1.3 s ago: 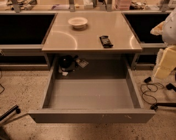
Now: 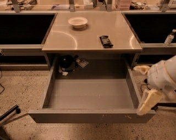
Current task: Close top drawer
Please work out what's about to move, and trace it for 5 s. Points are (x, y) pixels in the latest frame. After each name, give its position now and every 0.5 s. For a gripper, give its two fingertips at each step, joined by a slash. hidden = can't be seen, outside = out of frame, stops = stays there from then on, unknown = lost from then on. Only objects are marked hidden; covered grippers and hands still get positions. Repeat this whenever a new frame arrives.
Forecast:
gray top drawer: (92, 88) (92, 88) (92, 88) (92, 88) (92, 88) (92, 88) (92, 88) (92, 88) (92, 88) (91, 86) (91, 82)
robot gripper: (134, 68)/(139, 114) (133, 76)/(139, 122) (128, 85)/(137, 132) (123, 94)/(134, 139) (117, 103)/(130, 139) (113, 110)/(127, 139) (113, 114)/(127, 139) (113, 117)/(127, 139) (113, 120)/(127, 139) (109, 118)/(122, 139) (106, 111)/(117, 138)

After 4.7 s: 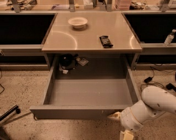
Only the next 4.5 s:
gray top drawer: (91, 85) (91, 80) (91, 75) (91, 72) (90, 69) (90, 67) (90, 63) (90, 60) (90, 60) (90, 58)
robot gripper: (108, 117)/(120, 139) (104, 109)/(115, 138) (101, 101)/(111, 135) (103, 96)/(112, 128) (104, 91)/(113, 121) (105, 87)/(114, 114) (107, 80)/(114, 106) (108, 74)/(114, 101) (109, 72)/(113, 98) (109, 71)/(113, 93)

